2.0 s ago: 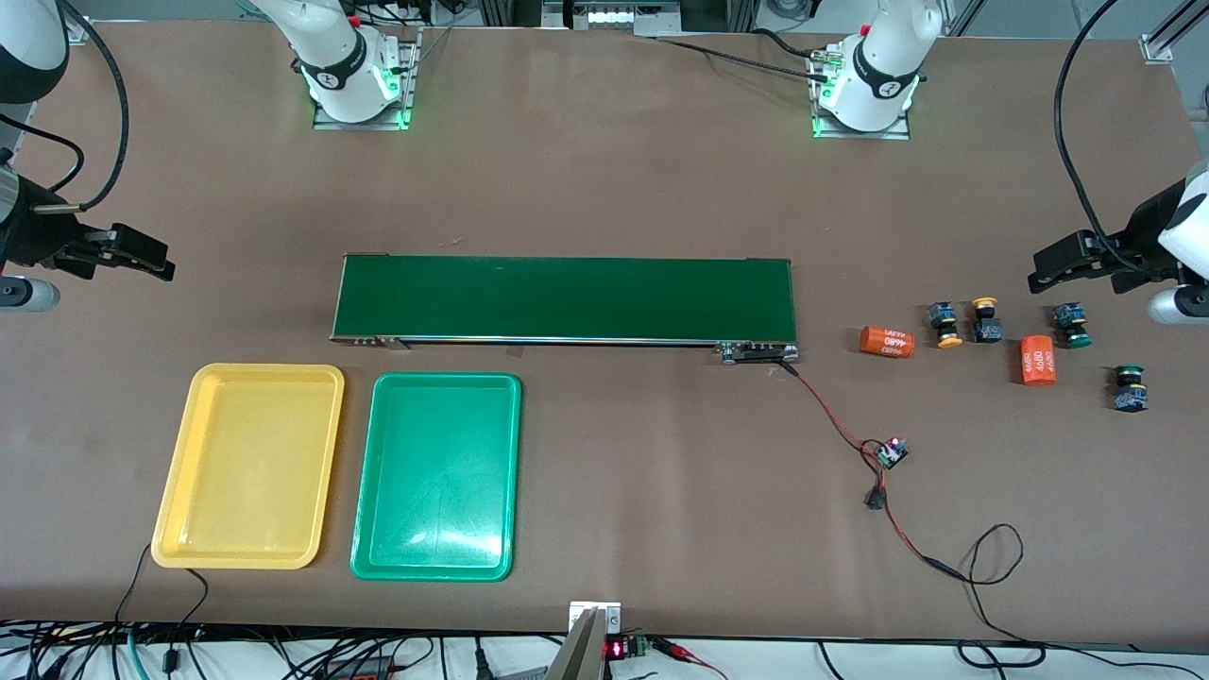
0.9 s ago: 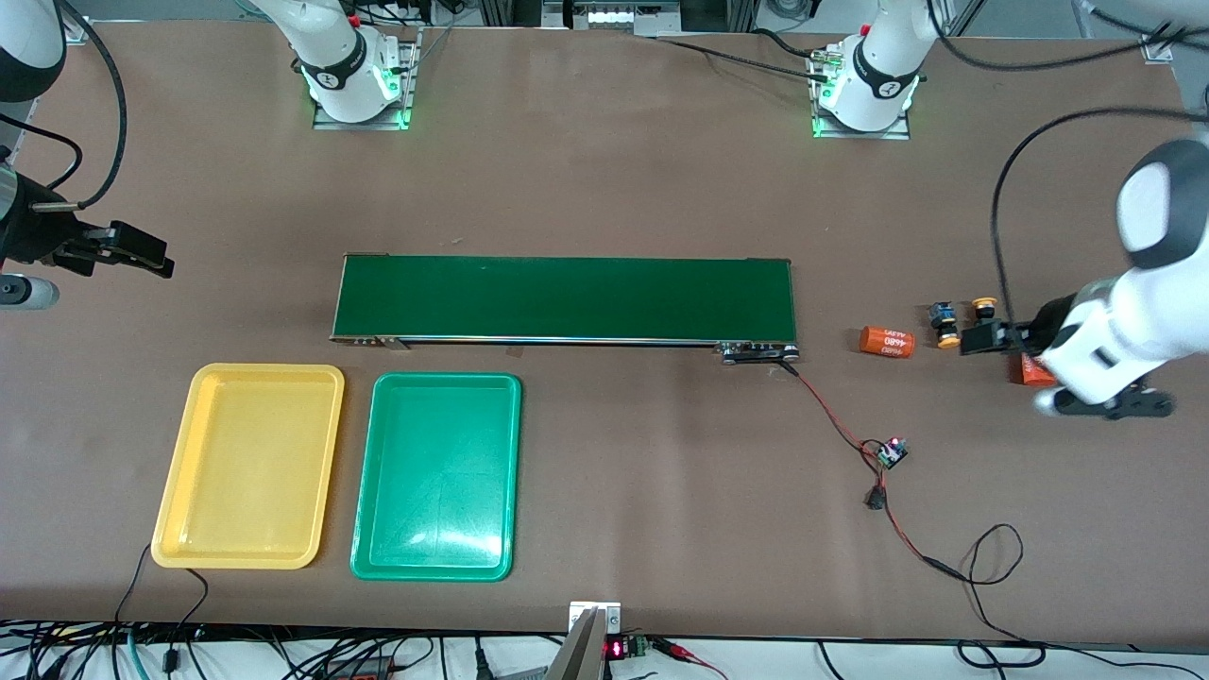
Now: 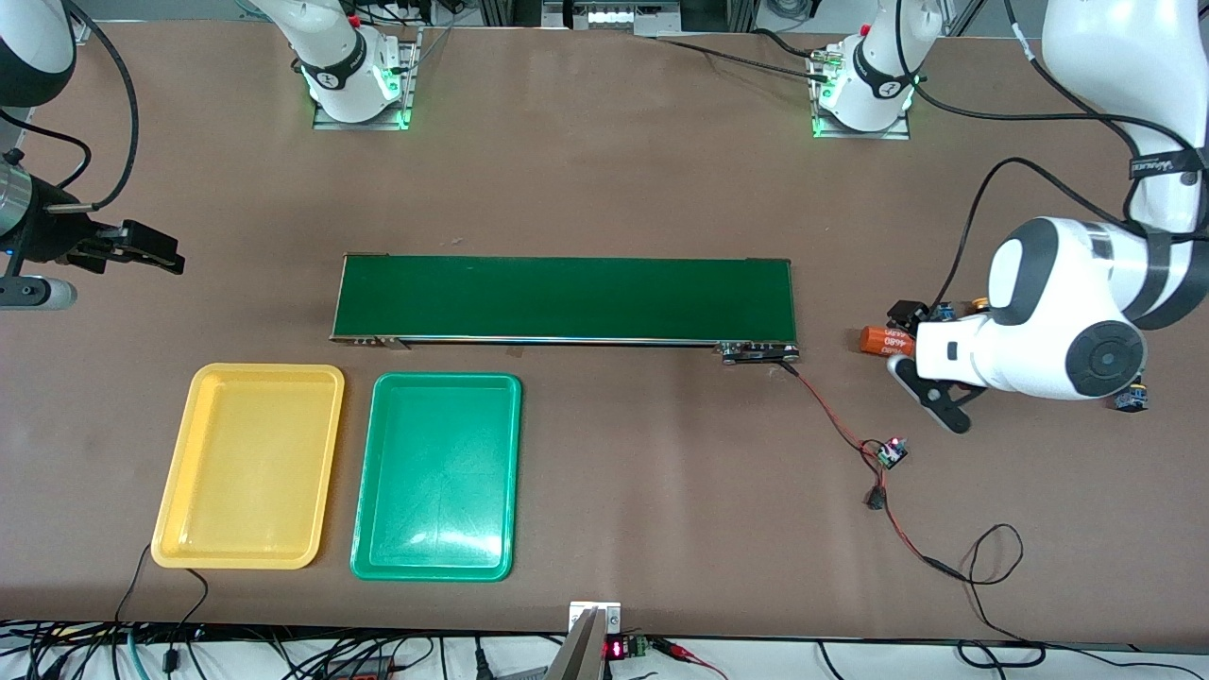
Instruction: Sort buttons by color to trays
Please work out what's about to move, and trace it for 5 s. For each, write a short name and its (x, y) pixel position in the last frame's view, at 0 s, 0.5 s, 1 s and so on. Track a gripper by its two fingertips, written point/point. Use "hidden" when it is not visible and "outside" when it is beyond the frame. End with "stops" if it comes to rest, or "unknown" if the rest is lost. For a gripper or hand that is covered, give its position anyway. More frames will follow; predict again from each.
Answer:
robot's left gripper: (893, 324)/(934, 363) (898, 315)/(914, 365) (894, 325)/(902, 374) (892, 315)/(897, 363) (892, 318)/(896, 366) (893, 318)/(898, 366) (898, 321)/(901, 364) (896, 321)/(900, 369) (888, 318)/(890, 365) (878, 331)/(877, 355) (896, 337)/(898, 362)
robot's right gripper: (107, 267)/(178, 268) (137, 269)/(208, 267) (166, 273)/(237, 267) (183, 273)/(254, 264) stops

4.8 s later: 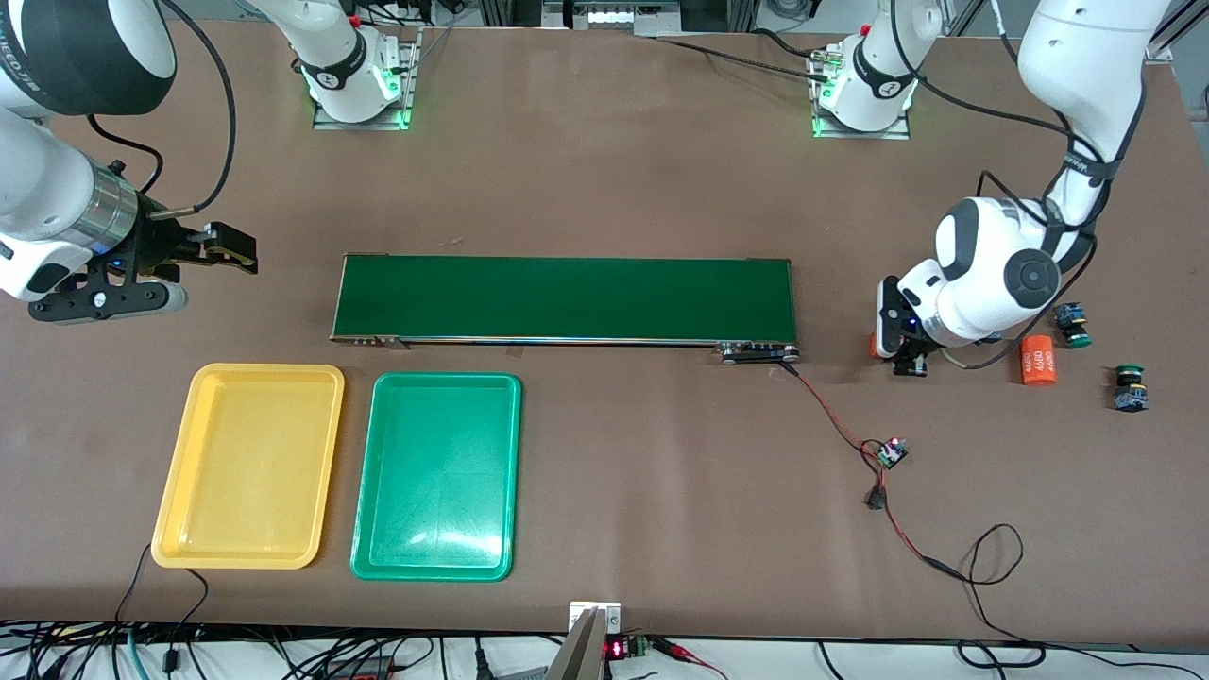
orange cylinder: (892, 346) (881, 335) (796, 296) (743, 270) (726, 280) (724, 284) (721, 287) (712, 289) (704, 291) (697, 291) (689, 291)
robot's left gripper: (888, 337)/(888, 362) (882, 323)/(886, 349) (796, 285)/(792, 311) (742, 256)/(737, 281) (731, 273)/(728, 298) (727, 277)/(723, 303) (743, 261)/(738, 309) (838, 284)/(849, 337) (912, 310)/(937, 359) (942, 317)/(984, 344) (943, 321)/(989, 332)
robot's right gripper: (180, 275)/(251, 268) (180, 275)/(251, 268) (178, 275)/(249, 268) (156, 278)/(226, 274) (146, 280)/(215, 278) (147, 280)/(215, 278) (151, 286)/(219, 284) (149, 295)/(216, 293) stops

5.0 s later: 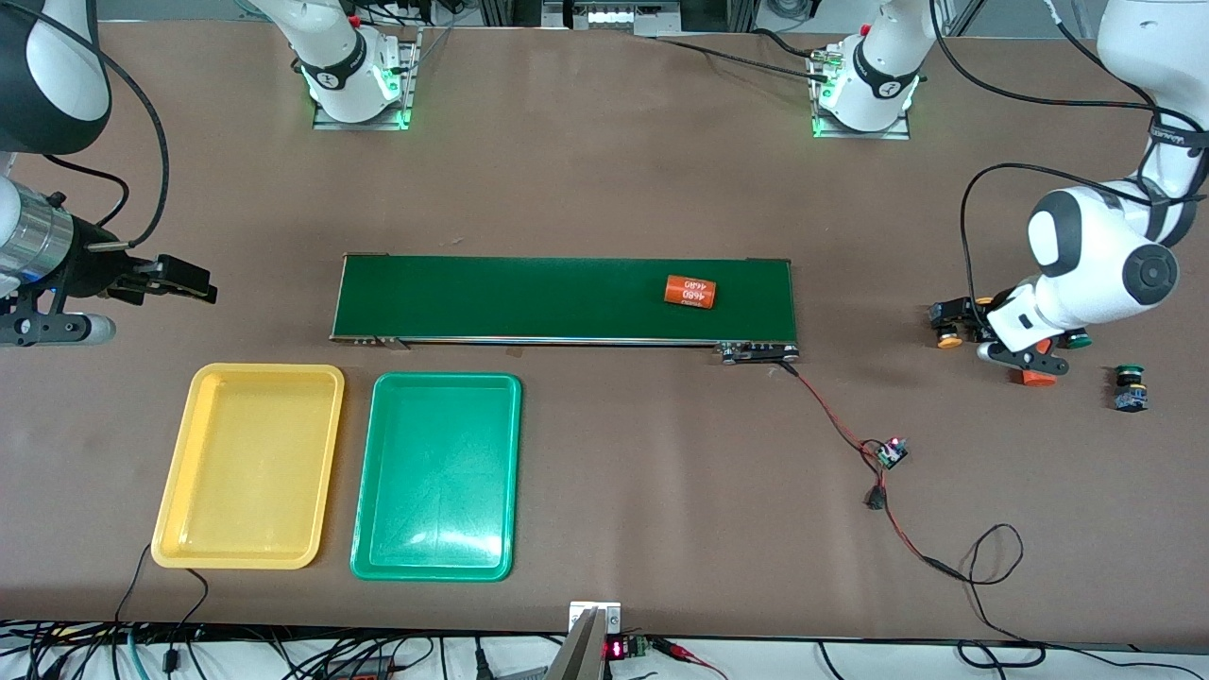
orange cylinder: (689, 291) (683, 291) (675, 291) (668, 291) (661, 291) (654, 291) (648, 291) (640, 291) (633, 291) (626, 291) (617, 291)
yellow push button: (944, 325) (944, 325) (944, 325) (941, 326) (939, 331) (931, 332) (881, 316) (822, 300) hidden hidden hidden
robot's left gripper: (943, 321)/(990, 332) (935, 316)/(981, 323) (922, 310)/(967, 315) (918, 310)/(946, 313) (927, 316)/(943, 319) (925, 321)/(942, 325) (876, 297)/(894, 304) (786, 274)/(804, 280) (748, 264)/(766, 268) (736, 277)/(754, 279) (728, 286)/(747, 289)

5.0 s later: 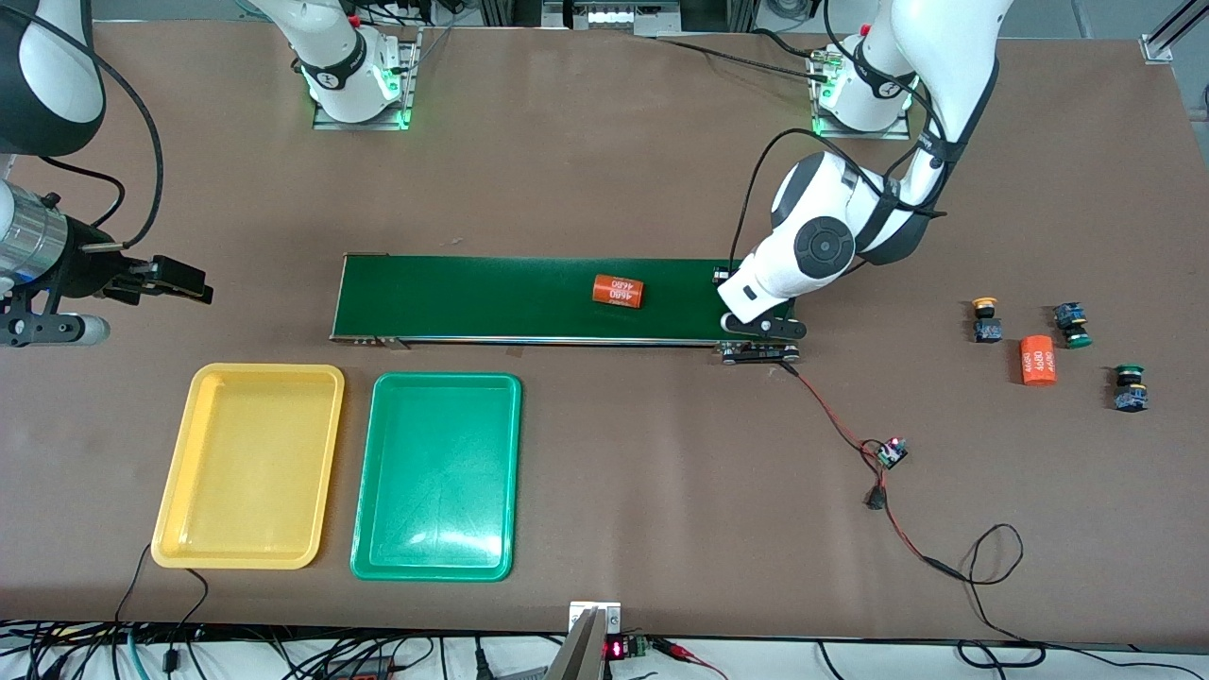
orange cylinder: (618, 291) (609, 291) (602, 291) (596, 291) (589, 291) (583, 290) (577, 289) (570, 289) (561, 289) (554, 289) (547, 289)
yellow push button: hidden (731, 304) (723, 304) (717, 304) (710, 304) (704, 304) (698, 304) (691, 304) (683, 304) (676, 304) (668, 304)
robot's left gripper: (728, 286)/(747, 289) (725, 283)/(773, 288) (834, 308)/(887, 303) (910, 327)/(962, 320) (970, 345)/(1019, 343) (1014, 363)/(1067, 366) (1017, 357)/(1067, 364) (1013, 355)/(1062, 364) (1018, 352)/(1066, 361) (1014, 355)/(1061, 366) (1016, 360)/(1052, 368)

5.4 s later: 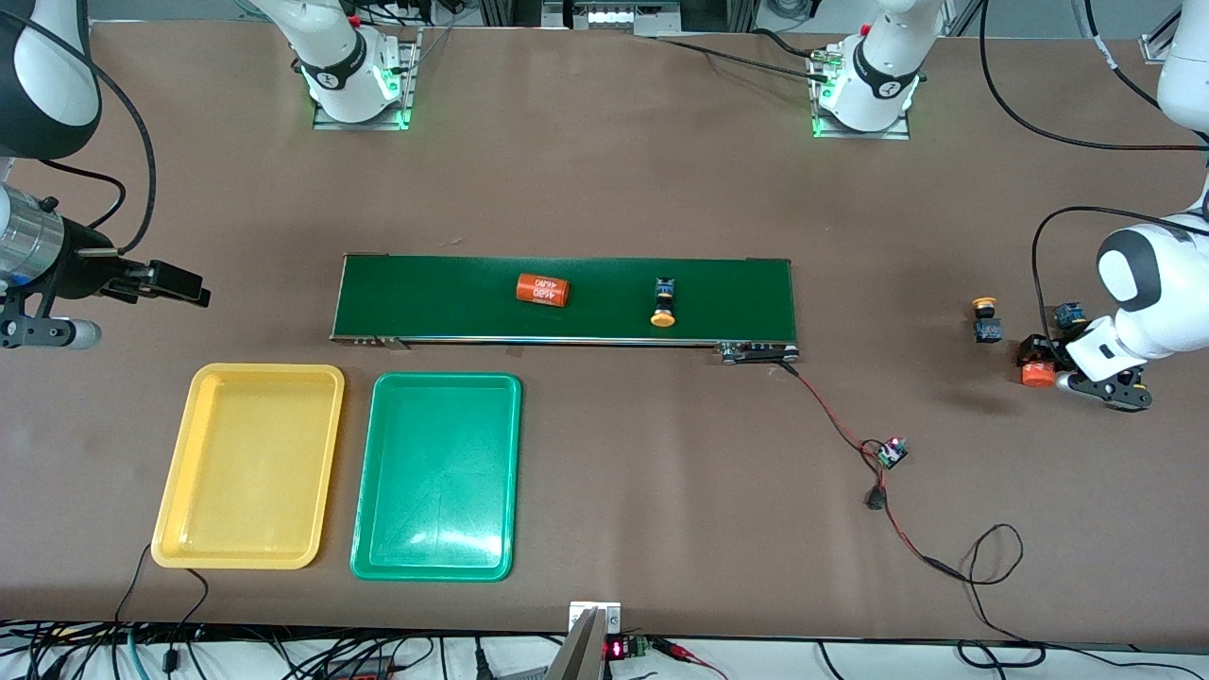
orange cylinder: (542, 289) (534, 289) (526, 289) (518, 289) (511, 289) (503, 289) (495, 289) (488, 289) (481, 289) (475, 289) (467, 289)
yellow push button: (663, 304) (655, 304) (647, 304) (639, 304) (632, 302) (624, 302) (617, 302) (609, 302) (602, 302) (595, 302) (588, 302)
orange cylinder: (1037, 363) (1046, 371) (970, 372) (865, 358) (788, 328) (748, 305) (736, 300) (735, 300) (733, 299) (728, 298) (721, 298)
robot's left gripper: (1020, 362)/(1046, 369) (1036, 367)/(1064, 379) (953, 365)/(978, 384) (866, 347)/(883, 370) (782, 311)/(793, 337) (749, 296)/(757, 321) (734, 289)/(738, 315) (733, 287)/(736, 313) (740, 276)/(746, 321) (822, 280)/(842, 331) (936, 308)/(970, 349)
robot's right gripper: (139, 296)/(204, 300) (139, 296)/(204, 300) (138, 291)/(204, 294) (127, 242)/(195, 242) (172, 212)/(232, 211) (251, 239)/(307, 235) (306, 260)/(362, 254) (347, 292)/(400, 286) (392, 296)/(443, 293) (428, 304)/(477, 300) (454, 306)/(502, 305)

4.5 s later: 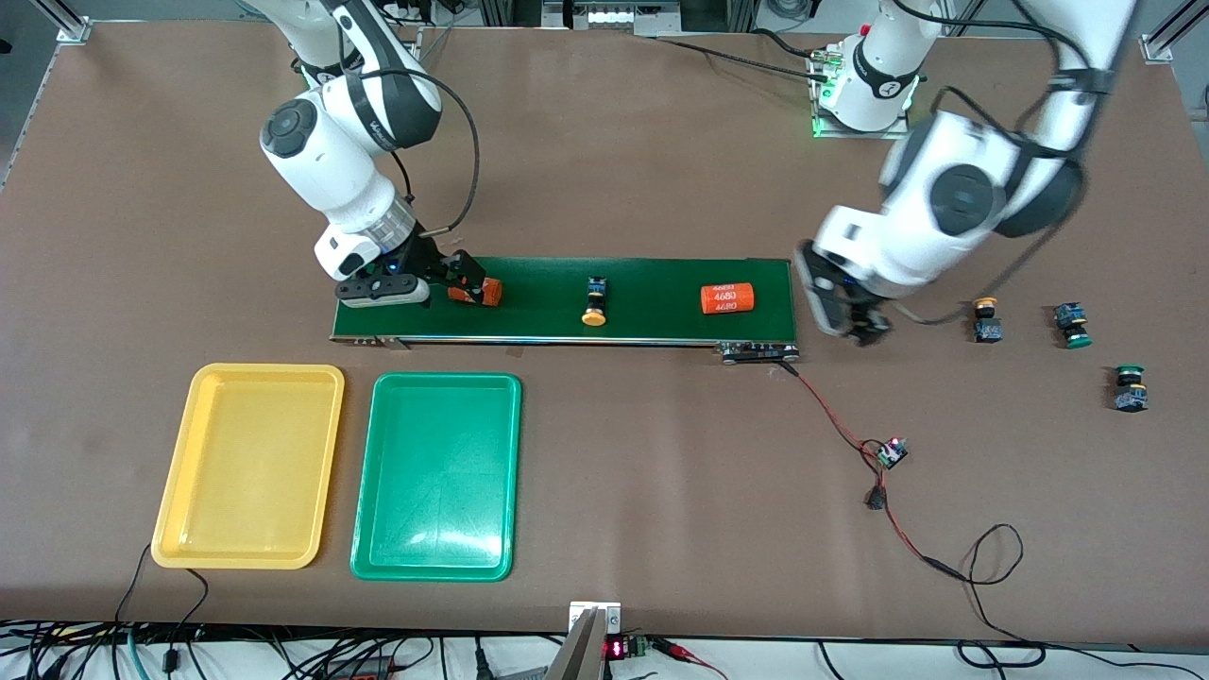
orange cylinder: (474, 289) (467, 289) hidden hidden (444, 287) (438, 287) (430, 287) (422, 287) (415, 287) (407, 287) (399, 287)
yellow push button: (595, 302) (588, 302) (580, 302) (573, 302) (565, 302) (558, 302) (551, 302) (543, 302) hidden hidden hidden
orange cylinder: (727, 298) (720, 298) (713, 298) (707, 298) (700, 298) (691, 297) (683, 297) (675, 297) (668, 297) (660, 297) (652, 297)
yellow push button: (986, 319) hidden hidden (986, 319) (986, 319) (986, 319) (986, 319) (967, 318) (909, 306) (830, 286) (758, 272)
robot's left gripper: (831, 283)/(852, 334) (941, 309)/(975, 349) (973, 313)/(1019, 333) (973, 312)/(1019, 326) (967, 317)/(1012, 329) (964, 322)/(1003, 330) (972, 325)/(992, 329) (972, 331)/(995, 338) (889, 316)/(911, 323) (805, 292)/(827, 297) (744, 279)/(765, 283)
robot's right gripper: (430, 305)/(479, 301) (457, 306)/(504, 305) (477, 302)/(524, 303) (499, 301)/(547, 302) (507, 306)/(555, 306) (508, 305)/(557, 305) (507, 302)/(556, 302) (501, 300)/(550, 298) (502, 302)/(551, 299) (495, 307)/(542, 303) (501, 309)/(532, 307)

